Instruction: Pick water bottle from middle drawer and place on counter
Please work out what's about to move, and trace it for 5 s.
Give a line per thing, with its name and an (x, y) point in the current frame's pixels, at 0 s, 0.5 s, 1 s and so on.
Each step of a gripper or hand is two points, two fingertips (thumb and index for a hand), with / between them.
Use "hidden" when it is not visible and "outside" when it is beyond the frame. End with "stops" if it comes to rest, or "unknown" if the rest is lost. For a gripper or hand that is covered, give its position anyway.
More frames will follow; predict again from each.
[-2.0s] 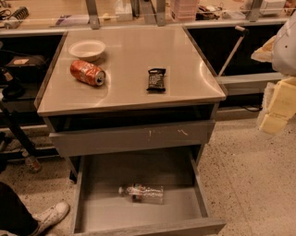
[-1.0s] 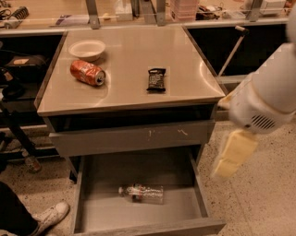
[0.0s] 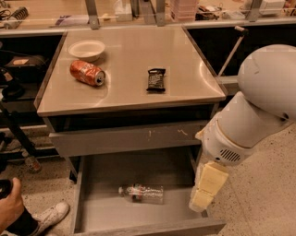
robot gripper: (195, 209)/(196, 136) (170, 218)/(177, 153) (155, 217)/(164, 159) (155, 216)/(164, 159) (155, 210)/(165, 161) (155, 206)/(165, 164) (155, 208)/(165, 166) (150, 208)/(159, 168) (146, 206)/(155, 169) (145, 206)/(153, 171) (143, 207)/(152, 172)
human hand: (1, 190)/(16, 178) (9, 184)/(27, 174) outside (6, 191)/(22, 177) outside outside (0, 176)/(6, 166) (2, 171)/(12, 160) (6, 171)/(17, 159) (7, 170)/(19, 157) (10, 170)/(22, 158)

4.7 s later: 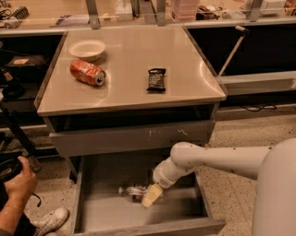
clear plastic water bottle: (142, 193) (142, 193) (142, 193) (142, 193) (142, 193) (142, 194) (141, 195) (141, 195) (142, 196) (154, 193) (167, 190)
robot gripper: (144, 206)/(153, 171) (143, 207)/(151, 173) (141, 208)/(150, 174) (140, 210)/(149, 176) (140, 212)/(149, 179) (140, 209)/(147, 182) (140, 205)/(145, 185) (140, 203)/(145, 188) (141, 203)/(146, 188) (152, 200)/(157, 185) (163, 197)/(169, 183)
human hand: (8, 169)/(19, 157) (11, 171)/(23, 158) (15, 172)/(27, 159) (18, 178)/(30, 164) (15, 188)/(26, 172) outside outside outside outside outside outside

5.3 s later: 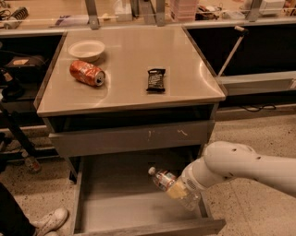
clear plastic water bottle: (175, 188) (183, 179) (186, 171) (193, 152) (200, 134) (209, 127) (219, 121) (223, 115) (219, 107) (214, 90) (209, 72)
robot gripper: (171, 195)/(177, 181) (177, 187)/(183, 172) (181, 180)/(187, 165) (187, 161)/(194, 146) (193, 143)/(200, 127) (202, 136)/(210, 120) (211, 130)/(219, 113) (214, 124)/(223, 107) (211, 117)/(219, 99) (205, 99)/(213, 81) (200, 81)/(208, 64)

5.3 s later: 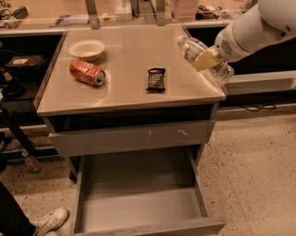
clear plastic water bottle: (206, 61) (198, 51) (188, 42) (179, 38) (172, 35) (167, 34) (161, 35) (153, 41) (144, 46) (138, 49) (135, 47)
robot gripper: (196, 69)/(204, 52) (189, 58)/(197, 42) (180, 48)/(187, 34) (171, 44)/(179, 30) (165, 41)/(172, 28) (160, 41)/(167, 27) (155, 42)/(161, 28) (148, 48)/(154, 34) (141, 54)/(146, 40) (135, 57)/(140, 43) (132, 56)/(137, 41)

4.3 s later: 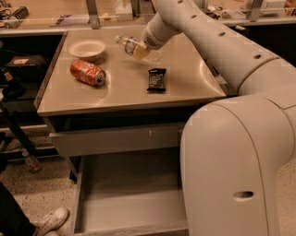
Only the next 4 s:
clear plastic water bottle: (139, 50) (136, 48) (133, 46) (129, 48) (129, 57) (130, 58) (130, 59) (131, 59) (135, 57)
robot gripper: (136, 58)/(142, 43) (133, 56)/(138, 42) (130, 55)/(135, 40) (127, 56)/(133, 42) (125, 65)/(131, 50) (127, 66)/(132, 51) (127, 66)/(132, 51) (126, 68)/(132, 49) (123, 73)/(132, 44)

